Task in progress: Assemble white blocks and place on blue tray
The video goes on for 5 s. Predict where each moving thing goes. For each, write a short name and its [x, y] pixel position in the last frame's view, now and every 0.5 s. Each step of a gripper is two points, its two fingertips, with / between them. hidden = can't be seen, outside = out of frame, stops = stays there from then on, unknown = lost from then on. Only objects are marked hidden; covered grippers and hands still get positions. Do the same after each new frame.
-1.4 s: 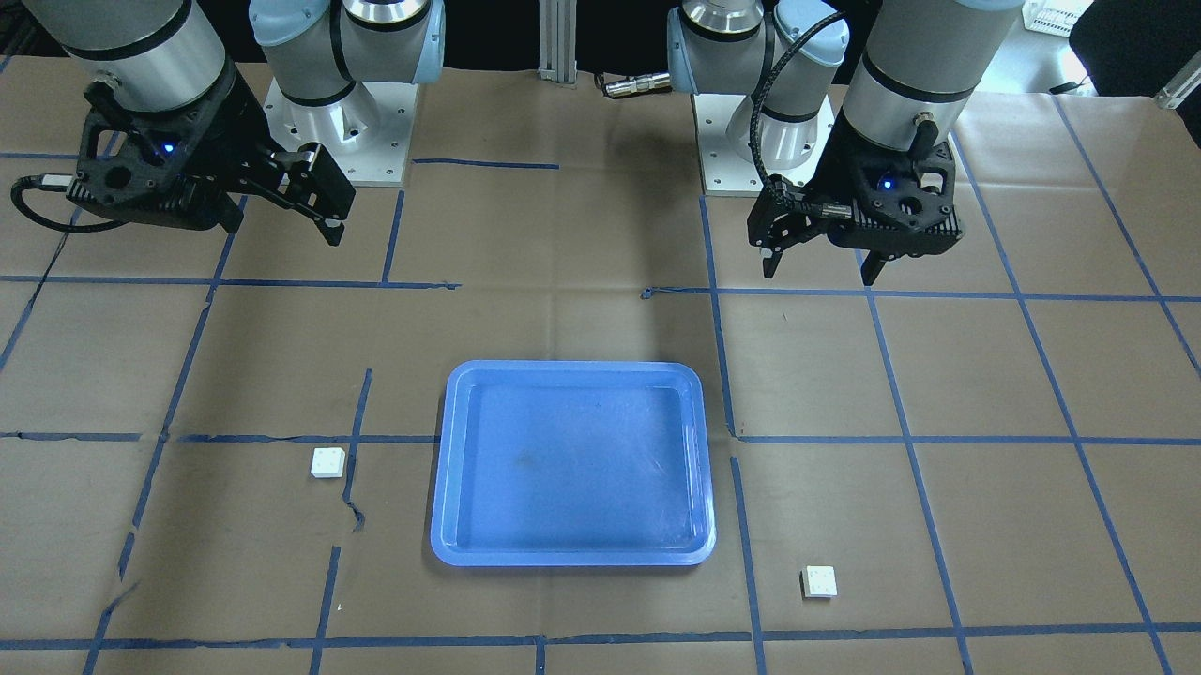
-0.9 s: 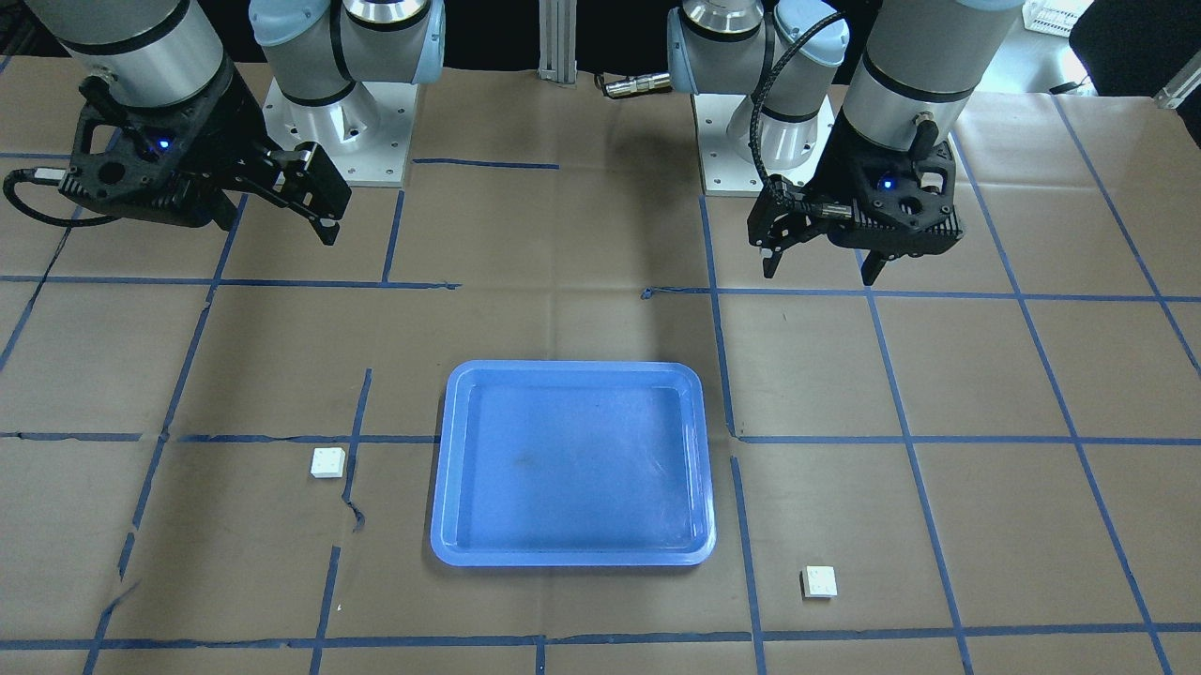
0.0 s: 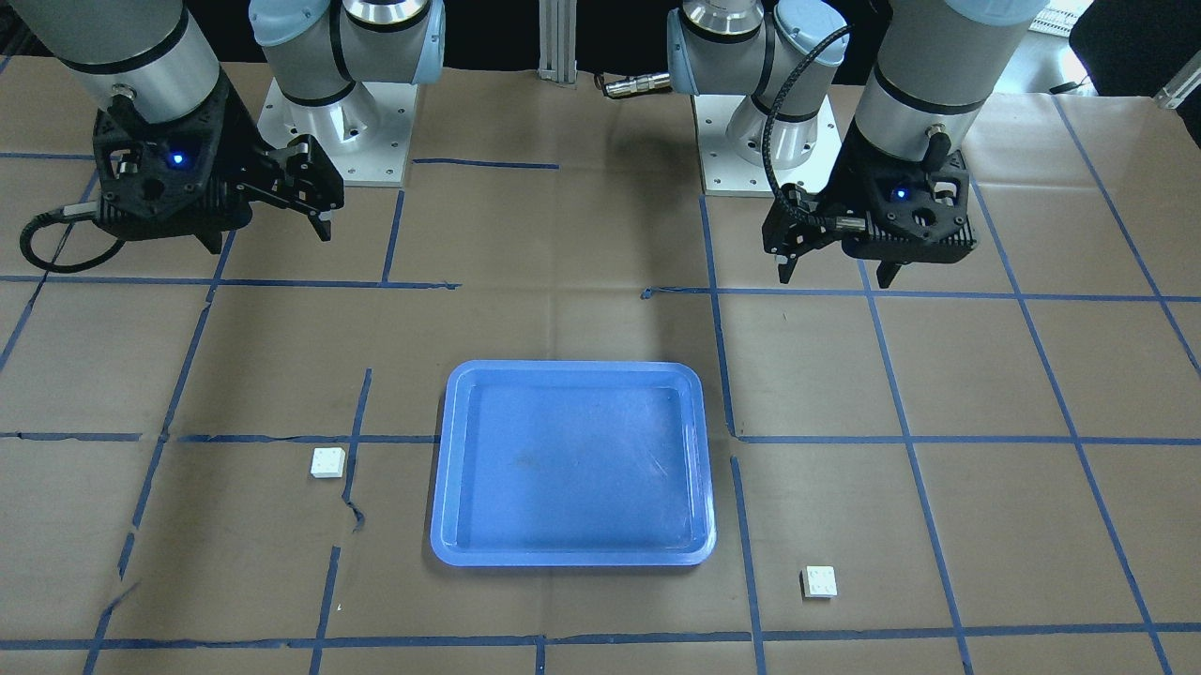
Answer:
small white block: [328, 461] [328, 461] [328, 461] [328, 461] [328, 461] [328, 461] [328, 461] [336, 457] [353, 447] [367, 440] [373, 437]
small white block: [818, 581] [818, 581] [818, 581] [818, 581] hidden hidden hidden hidden hidden [589, 444] [589, 444]
robot's left gripper: [875, 286]/[785, 282] [897, 425]/[811, 423] [870, 565]/[793, 563] [844, 577]/[779, 573] [823, 580]/[796, 578] [813, 563]/[784, 560] [699, 505]/[674, 490] [630, 471]/[620, 447] [602, 457]/[602, 432] [591, 454]/[592, 429] [591, 468]/[593, 413]
robot's right gripper: [325, 235]/[226, 247] [300, 262]/[224, 327] [252, 317]/[219, 402] [263, 371]/[246, 452] [296, 420]/[286, 490] [324, 427]/[318, 494] [329, 437]/[325, 486] [329, 451]/[326, 477] [331, 445]/[328, 472] [373, 424]/[370, 451] [377, 423]/[374, 450]

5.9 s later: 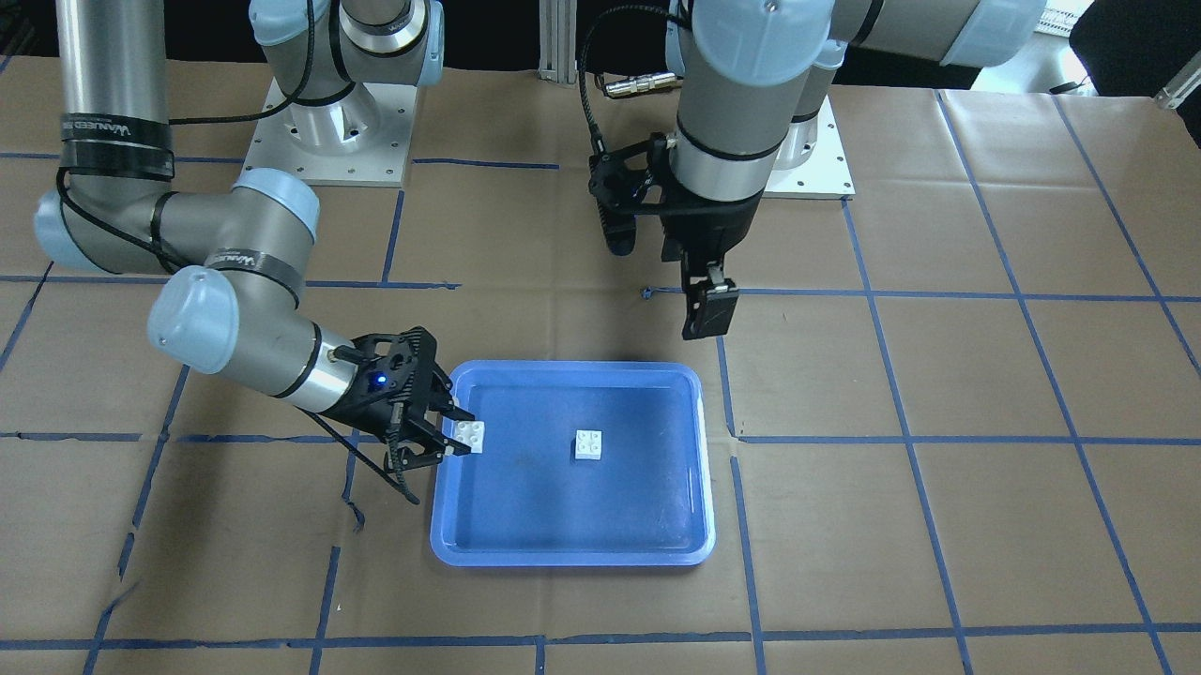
small white block: [469, 437] [530, 437] [543, 440] [557, 442] stops
robot's left gripper: [694, 339]/[672, 267] [786, 262]/[716, 208] [834, 242]/[740, 226] [859, 229]/[764, 223] [877, 222]/[781, 218] stops
robot's right gripper: [470, 423]/[466, 450] [540, 429]/[537, 455] [551, 436]/[548, 460] [563, 431]/[561, 455] [565, 429]/[564, 453] [565, 429]/[564, 453] [566, 431]/[564, 454] stops

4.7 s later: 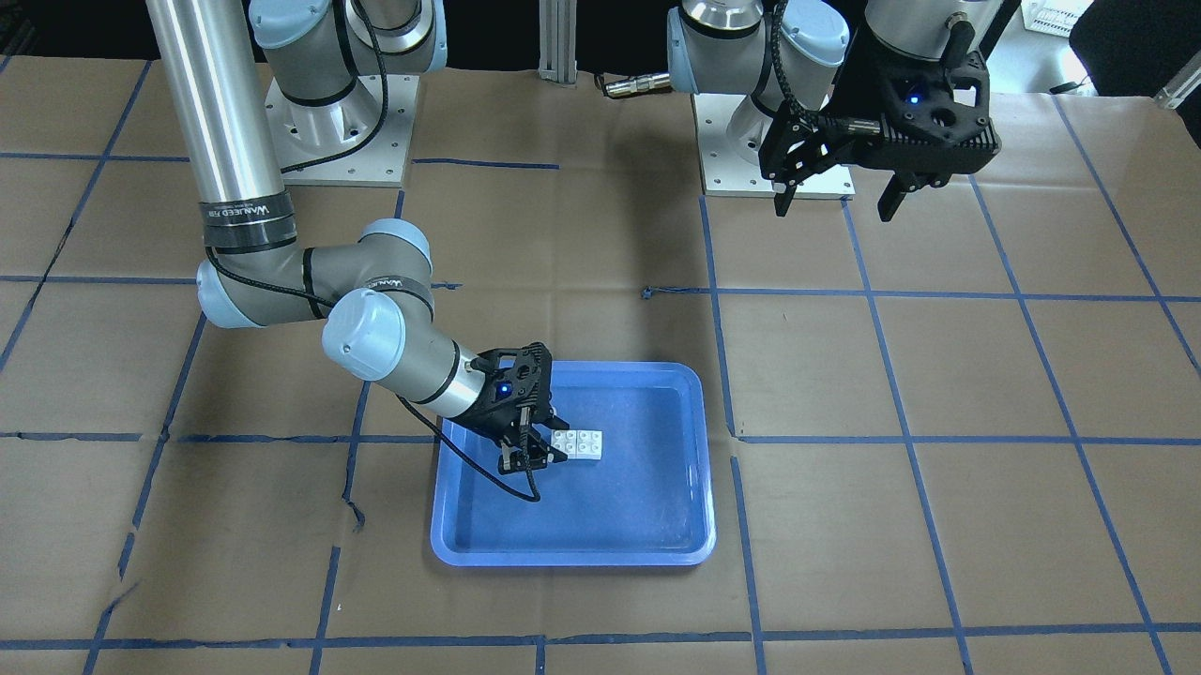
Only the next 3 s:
robot's right gripper: [566, 430]/[564, 458] [566, 419]/[560, 469] [561, 417]/[539, 484] [522, 396]/[474, 460] [463, 353]/[394, 406] [374, 296]/[284, 326] [330, 241]/[231, 242]

